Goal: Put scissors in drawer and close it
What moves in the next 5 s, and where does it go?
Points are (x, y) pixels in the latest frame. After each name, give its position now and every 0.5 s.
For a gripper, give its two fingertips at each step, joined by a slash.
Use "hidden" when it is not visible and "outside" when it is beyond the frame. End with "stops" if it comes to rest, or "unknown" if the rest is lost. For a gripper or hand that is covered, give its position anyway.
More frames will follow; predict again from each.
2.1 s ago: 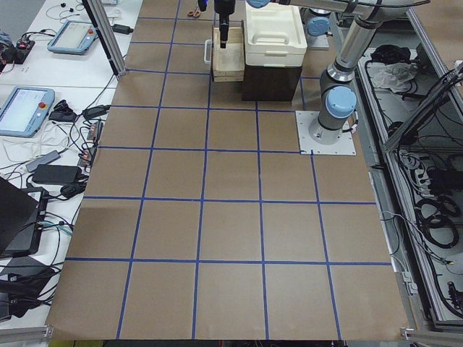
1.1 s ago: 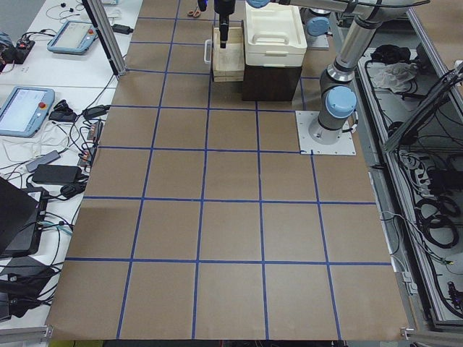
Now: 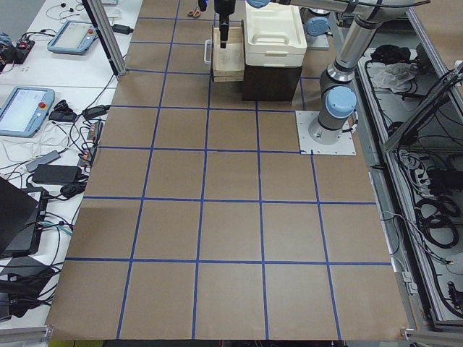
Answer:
robot's right gripper: outside outside outside outside outside outside outside (200, 2)/outside (201, 6)/(188, 3) (202, 8)/(189, 5) (202, 7)/(191, 6)

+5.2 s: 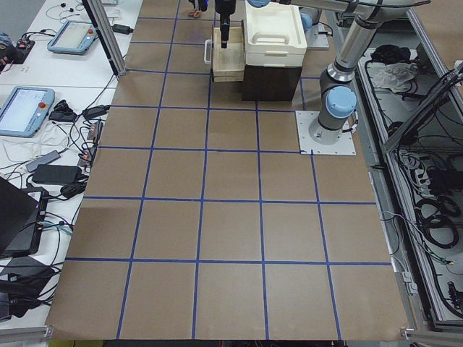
orange-handled scissors: (195, 11) hidden hidden hidden (206, 11) (213, 25) (220, 38) (223, 47) (225, 52) (226, 57) (226, 57)
robot's right gripper: (200, 7)/(196, 7) (199, 2)/(195, 1) outside outside (211, 10)/(206, 10) (219, 24)/(214, 25) (225, 37)/(220, 38) (226, 43)/(221, 44) (228, 45)/(223, 46) (231, 43)/(218, 44) (224, 33)/(209, 27)

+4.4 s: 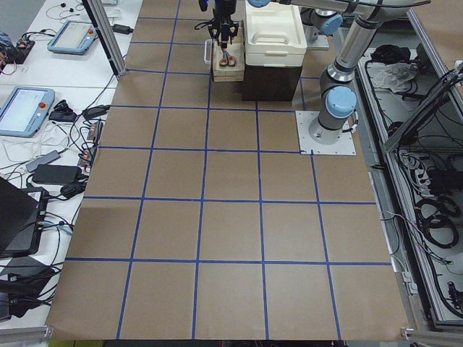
robot's left gripper: (224, 48)/(224, 36) (224, 48)/(224, 35) (224, 48)/(224, 36) (224, 48)/(224, 36) (224, 49)/(224, 36) (221, 51)/(219, 39) (204, 50)/(202, 37) (192, 47)/(191, 35) (190, 53)/(190, 42) (191, 60)/(192, 49) (194, 66)/(196, 56)
robot's right gripper: (230, 45)/(220, 46) (227, 35)/(210, 31) (215, 19)/(206, 9) outside outside outside stops

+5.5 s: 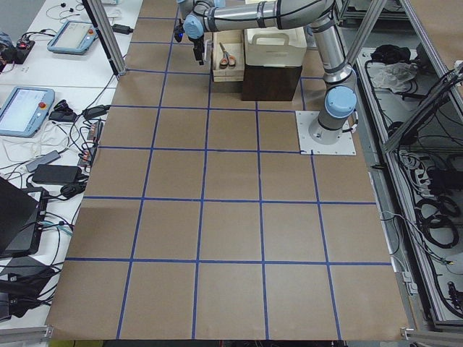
orange-handled scissors: (226, 57) (228, 57) (230, 57) (234, 57) (239, 57) (241, 57) (243, 57) hidden hidden hidden hidden
wooden drawer with white handle: (227, 54) (229, 54) (231, 54) (235, 54) (240, 54) (243, 54) (245, 54) (250, 53) (256, 53) stops
robot's left gripper: (203, 65)/(204, 53) (207, 57)/(208, 46) (198, 60)/(199, 49) (203, 64)/(204, 54) (216, 55)/(216, 46) (213, 56)/(213, 46) (221, 56)/(221, 46) (238, 59)/(237, 49) (242, 57)/(241, 46) (228, 48)/(227, 36) (218, 37)/(219, 24)

